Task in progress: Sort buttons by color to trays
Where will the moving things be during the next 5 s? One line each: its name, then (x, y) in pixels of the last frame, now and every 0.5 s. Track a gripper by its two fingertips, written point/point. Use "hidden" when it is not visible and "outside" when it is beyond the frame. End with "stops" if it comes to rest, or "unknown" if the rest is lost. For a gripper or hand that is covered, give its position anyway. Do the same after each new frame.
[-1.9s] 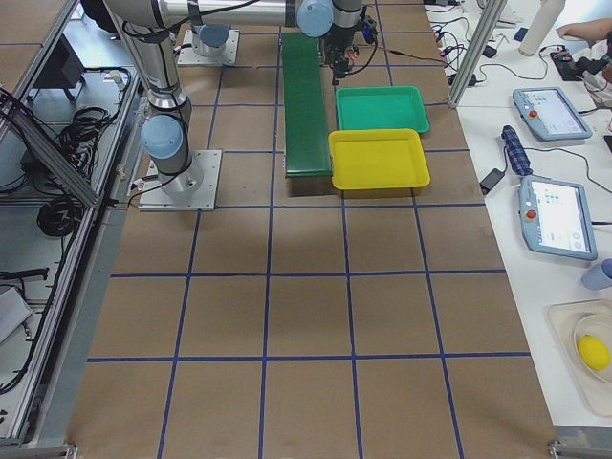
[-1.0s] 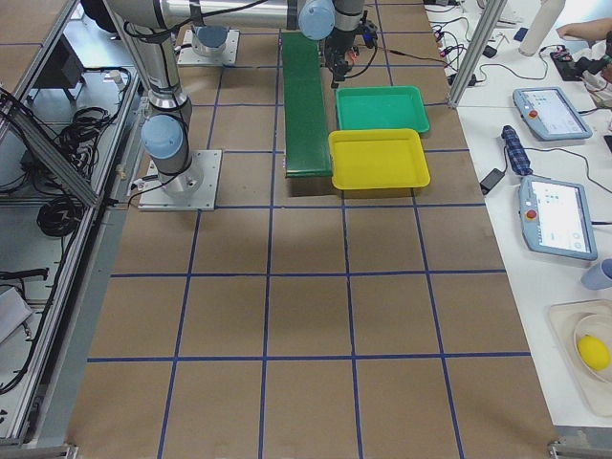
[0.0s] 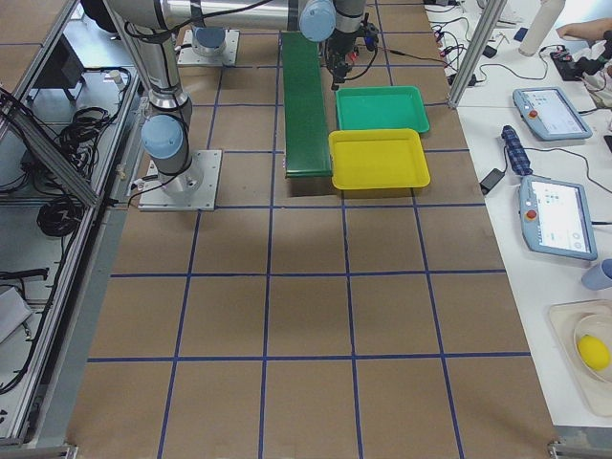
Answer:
right gripper: (335, 91)/(338, 77) (332, 90)/(337, 77) (329, 90)/(337, 77) (323, 89)/(336, 78) (316, 89)/(336, 79) (311, 86)/(334, 79) (305, 83)/(330, 79) (298, 83)/(324, 80) (292, 92)/(319, 90) (288, 100)/(314, 99) (287, 102)/(314, 101)

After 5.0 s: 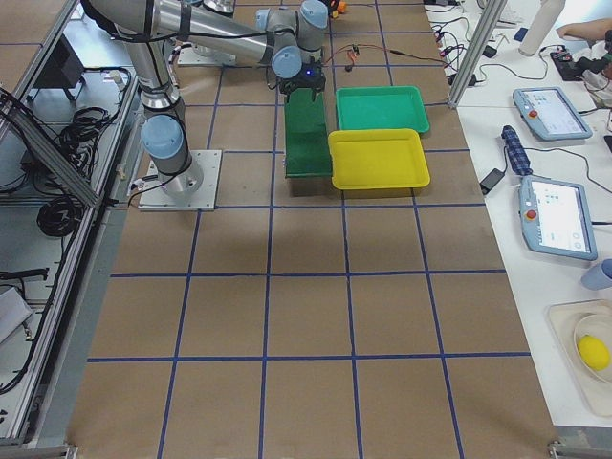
left gripper: outside outside outside outside (289, 21)/(303, 21) (291, 19)/(308, 19) (294, 18)/(314, 18) (296, 15)/(313, 15) (299, 15)/(310, 14) stops

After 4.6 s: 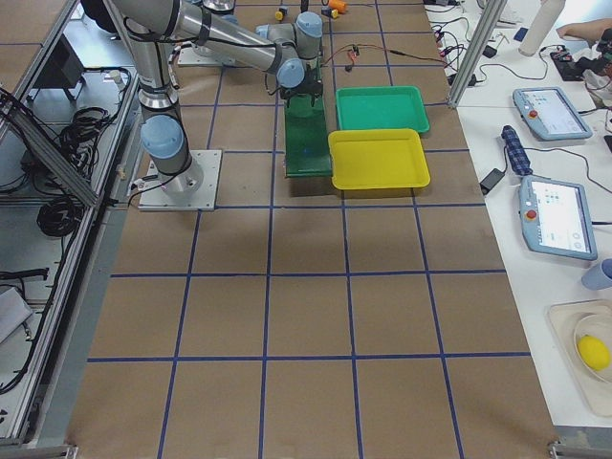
green push button: hidden hidden hidden hidden hidden hidden (302, 108) (303, 110) (305, 112) (307, 112) (326, 113)
right gripper: (287, 107)/(313, 106) (288, 108)/(313, 107) (288, 109)/(314, 108) (289, 111)/(314, 110) (289, 112)/(314, 111) (289, 113)/(314, 113) (291, 114)/(313, 114) (295, 115)/(312, 115) (299, 116)/(311, 116) (302, 115)/(313, 115) (321, 114)/(332, 114)
left gripper: (302, 15)/(307, 13) (303, 18)/(308, 16) (303, 20)/(309, 18) (302, 23)/(310, 21) (299, 27)/(313, 26) (297, 31)/(316, 30) (295, 30)/(318, 30) (295, 25)/(318, 25) (295, 20)/(318, 20) outside outside

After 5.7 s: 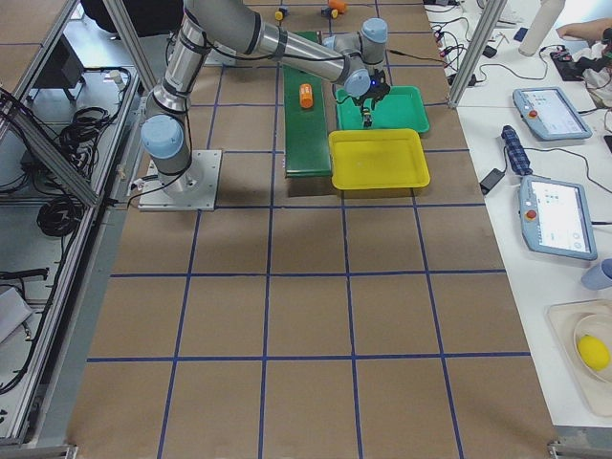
orange cylinder: (306, 96) (306, 99) (307, 103) (307, 106) (307, 109) (308, 113) (308, 116) (308, 120) (309, 124) (309, 128) (309, 132)
right gripper: (361, 114)/(372, 114) (359, 117)/(380, 114) (344, 112)/(367, 108) (321, 109)/(347, 106) (311, 110)/(337, 108) (308, 114)/(334, 111) (304, 117)/(330, 114) (300, 118)/(326, 116) (295, 119)/(321, 117) (291, 121)/(317, 119) (289, 121)/(315, 120)
left gripper: outside outside (324, 13)/(331, 10) outside outside outside (318, 10)/(327, 9) (308, 19)/(320, 18) (298, 28)/(313, 27) (289, 34)/(308, 34) (294, 25)/(315, 24)

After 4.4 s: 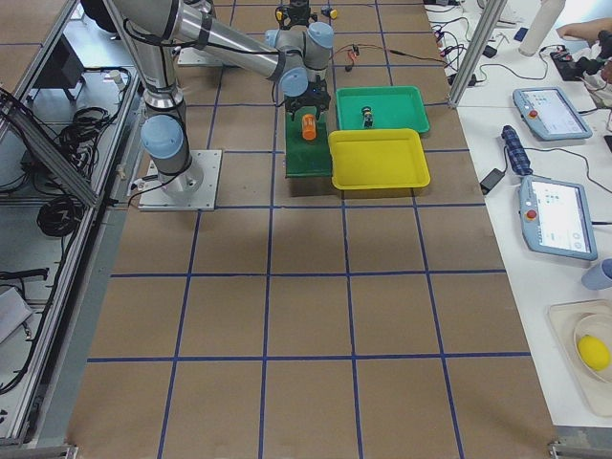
green push button: hidden hidden hidden hidden (307, 107) (307, 110) (307, 113) (306, 114) (306, 116) (309, 116) (330, 109)
orange cylinder: (309, 127) (309, 132) (309, 134) (309, 138) (310, 141) (310, 145) (311, 150) (311, 154) (311, 157) (312, 164) (310, 181)
right gripper: (292, 120)/(318, 119) (289, 121)/(315, 120) (290, 121)/(315, 120) (290, 121)/(316, 120) (291, 121)/(316, 120) (291, 121)/(316, 120) (291, 121)/(316, 120) (292, 122)/(315, 121) (294, 123)/(314, 122) (299, 123)/(316, 122) (322, 114)/(337, 113)
left gripper: (289, 35)/(307, 35) (293, 27)/(314, 26) (307, 13)/(325, 9) (315, 12)/(329, 11) (321, 15)/(330, 18) (321, 14)/(328, 17) (319, 12)/(326, 14) (309, 20)/(319, 21) (298, 29)/(311, 29) (289, 35)/(304, 35) (286, 25)/(302, 26)

